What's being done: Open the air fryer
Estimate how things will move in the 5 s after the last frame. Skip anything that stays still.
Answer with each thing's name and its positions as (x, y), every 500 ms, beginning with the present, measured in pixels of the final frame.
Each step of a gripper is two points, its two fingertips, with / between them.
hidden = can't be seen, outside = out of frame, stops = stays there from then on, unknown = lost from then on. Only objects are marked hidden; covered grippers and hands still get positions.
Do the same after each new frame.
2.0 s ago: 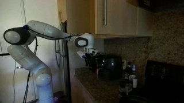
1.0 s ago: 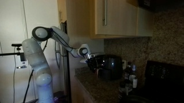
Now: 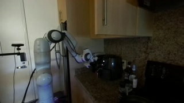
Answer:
gripper: (98, 72)/(95, 70) (99, 72)/(97, 70) (102, 69)/(99, 67) (103, 69)/(101, 66) (103, 69)/(101, 66) (104, 69)/(101, 66) (104, 69)/(101, 67) (103, 69)/(102, 67) (103, 69)/(102, 68) (103, 73)/(102, 72) (101, 75)/(100, 74)

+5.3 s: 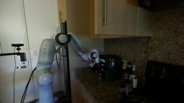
gripper: (101, 76)/(100, 75) (98, 76)/(97, 75) (99, 74)/(98, 73) (102, 72)/(100, 70) (99, 72)/(97, 70) (102, 72)/(99, 70) (102, 73)/(99, 71) (103, 73)/(99, 71) (100, 72)/(96, 70) (104, 70)/(100, 69) (101, 71)/(97, 70)

